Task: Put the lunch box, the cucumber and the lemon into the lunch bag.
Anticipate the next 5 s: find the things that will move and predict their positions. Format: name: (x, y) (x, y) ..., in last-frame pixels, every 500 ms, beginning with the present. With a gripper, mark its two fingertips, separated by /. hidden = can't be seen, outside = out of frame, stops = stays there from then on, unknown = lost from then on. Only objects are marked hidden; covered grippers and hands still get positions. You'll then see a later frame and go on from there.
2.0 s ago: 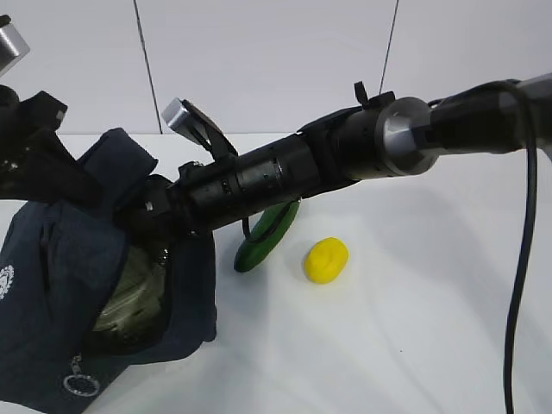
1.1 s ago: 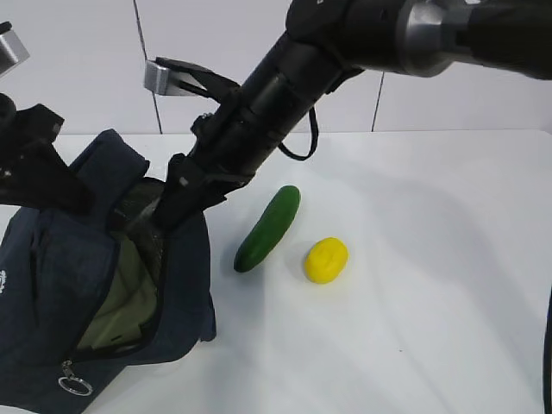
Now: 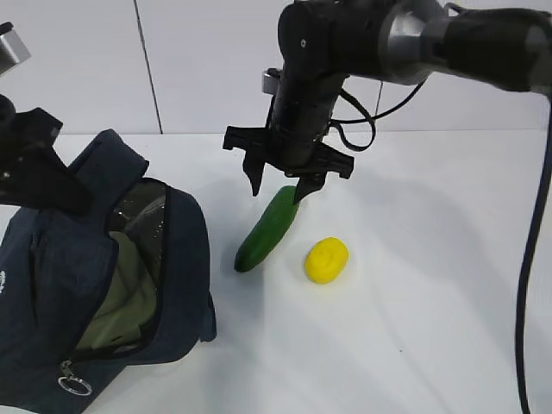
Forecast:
navy lunch bag: (100, 280) (100, 280) (100, 280) (100, 280) (101, 279) (101, 276) (102, 276) (104, 275) (111, 274) (117, 272) (120, 272)
olive green lunch box: (109, 297) (109, 297) (109, 297) (109, 297) (109, 295) (110, 292) (111, 291) (114, 290) (121, 290) (127, 289) (130, 289)
green cucumber: (268, 229) (268, 229) (268, 229) (282, 223) (261, 184) (250, 164) (226, 199) (193, 230) (175, 233) (157, 236) (167, 250)
robot's left gripper: (85, 206)/(85, 206) (85, 204)/(85, 204) (85, 204)/(85, 204) (85, 203)/(85, 203) (85, 202)/(85, 202) (85, 192)/(85, 192) (86, 190)/(86, 190) (88, 194)/(88, 194) (96, 190)/(96, 190) (103, 187)/(103, 187) (107, 184)/(107, 184)
robot's right gripper: (263, 189)/(297, 197) (263, 206)/(295, 214) (265, 214)/(295, 221) (274, 210)/(293, 213) (267, 165)/(286, 162) (238, 108)/(259, 107) (233, 170)/(256, 170) (192, 199)/(214, 203) (163, 212)/(185, 218) (148, 198)/(169, 204) (141, 205)/(172, 206)

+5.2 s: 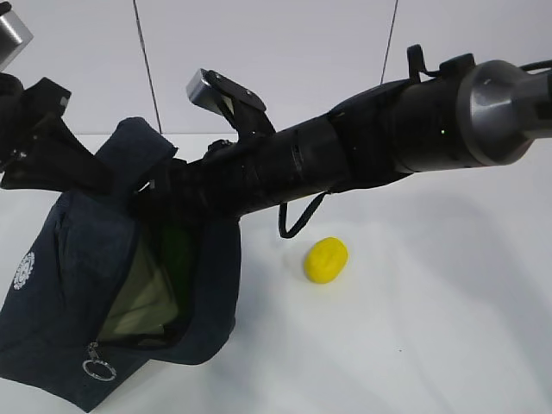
yellow lemon: (326, 260) (326, 260) (326, 260) (326, 260) (326, 260) (326, 260) (326, 260) (334, 263) (328, 261) (277, 212) (204, 183)
robot's right gripper: (138, 207)/(171, 208) (224, 188)/(248, 191) (288, 227)/(320, 240) (308, 236)/(339, 254) (319, 247)/(350, 263) (319, 241)/(348, 257) (315, 238)/(352, 258) (312, 257)/(349, 276) (316, 263)/(343, 276) (281, 207)/(309, 216) (190, 181)/(218, 189)

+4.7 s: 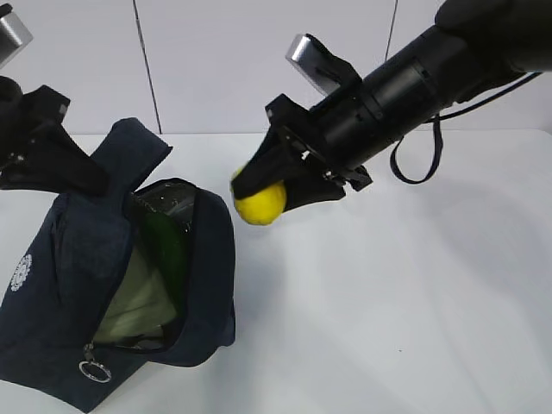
olive green lunch box: (128, 292) (131, 291) (139, 294) (137, 295) stops
green cucumber: (165, 257) (169, 257) (180, 263) (177, 263) (172, 263) stops
yellow lemon: (259, 195) (184, 191) (156, 243) hidden hidden hidden hidden hidden hidden hidden hidden
robot's right gripper: (246, 194)/(272, 207) (167, 185)/(196, 188) (144, 216)/(179, 216) (161, 262)/(194, 253) (213, 265)/(245, 250) (243, 257)/(274, 245) (269, 206)/(298, 196) (255, 217)/(281, 222) (242, 234)/(265, 245) (228, 260)/(249, 272) (227, 262)/(248, 274)

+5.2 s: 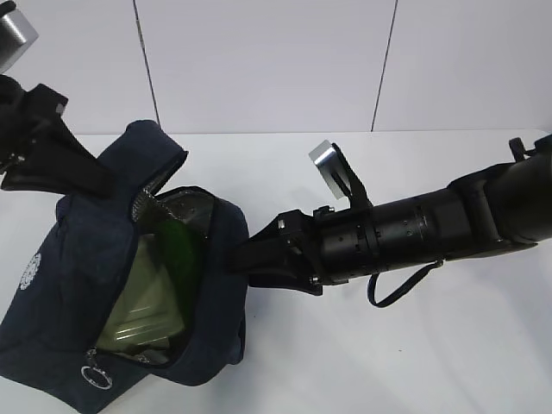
navy lunch bag: (126, 276) (127, 276) (136, 274) (153, 266) (188, 250) (224, 234) (250, 223) (256, 227) (255, 216) stops
olive green lunch box: (136, 295) (136, 296) (140, 295) (157, 286) (190, 268) (225, 248) (253, 234) (257, 239) (254, 224) (254, 220) (255, 220)
green cucumber: (178, 266) (181, 267) (183, 254) (196, 238) hidden hidden hidden hidden hidden hidden hidden
yellow lemon: hidden hidden hidden (136, 316) (164, 308) hidden hidden hidden hidden hidden hidden
robot's left gripper: (108, 187)/(108, 187) (111, 185)/(111, 185) (108, 192)/(108, 192) (104, 204)/(104, 204) (130, 189)/(130, 189) (194, 197)/(194, 197) (211, 175)/(211, 175) (217, 178)/(217, 178) (211, 167)/(211, 167) (210, 171)/(210, 171) (202, 171)/(215, 167)
robot's right gripper: (227, 261)/(248, 274) (232, 288)/(240, 293) (228, 286)/(228, 286) (239, 242)/(239, 242) (261, 219)/(261, 219) (294, 208)/(295, 208) (305, 196)/(306, 196) (301, 195)/(301, 195) (290, 168)/(291, 168) (294, 158)/(295, 158) (284, 159)/(304, 149)

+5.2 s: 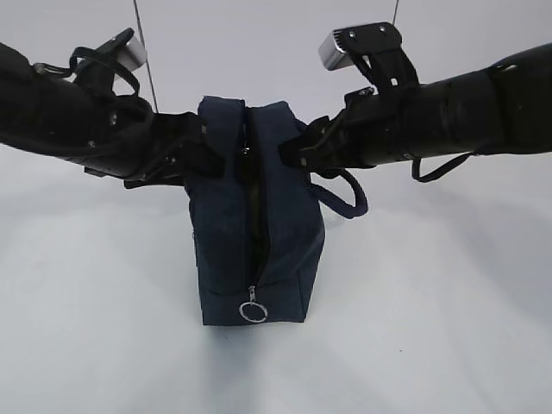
navy lunch bag: (256, 212) (258, 212) (260, 212) (260, 212) (260, 212) (261, 212) (262, 212) (266, 209) (273, 210) (278, 210) (278, 211)
olive green lunch box: (255, 220) (258, 220) (260, 221) (260, 221) (260, 221) (261, 221) (263, 221) (268, 218) (276, 219) (281, 220) (280, 220)
robot's left gripper: (199, 174)/(220, 167) (184, 138)/(208, 135) (164, 158)/(187, 166) (171, 171)/(191, 183) (181, 156)/(202, 167) (187, 197)/(207, 207) (207, 214)/(226, 223) (221, 208)/(222, 208) (231, 210)/(232, 210) (236, 212)/(236, 212) (236, 212)/(236, 212)
robot's right gripper: (283, 158)/(305, 147) (297, 118)/(320, 103) (351, 278)/(364, 256) (362, 376)/(380, 355) (363, 356)/(386, 342) (358, 392)/(377, 365) (289, 410)/(303, 388) outside/(297, 386) (286, 353)/(293, 319) (288, 344)/(295, 312) (276, 318)/(284, 289)

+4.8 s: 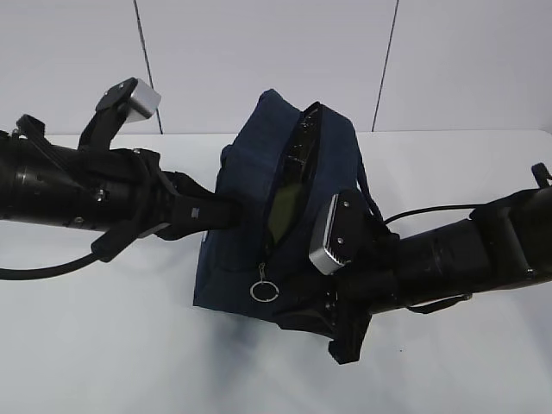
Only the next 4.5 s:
navy lunch bag: (279, 210) (277, 211) (275, 211) (269, 212) (261, 211) (260, 210) (258, 209) (255, 207) stops
olive green lunch box: (281, 220) (279, 220) (278, 220) (271, 221) (261, 222) (260, 222) hidden hidden hidden hidden
robot's left gripper: (236, 212)/(236, 212) (239, 217)/(239, 217) (243, 221)/(243, 221) (235, 219)/(236, 219) (223, 216)/(223, 216) stops
robot's right gripper: (278, 322)/(285, 293) (273, 316)/(280, 287) (263, 317)/(270, 288) (279, 316)/(287, 288) (271, 315)/(279, 288) (257, 330)/(263, 299) (252, 295)/(259, 266) (249, 309)/(256, 281) (236, 310)/(243, 282) (235, 318)/(243, 290)

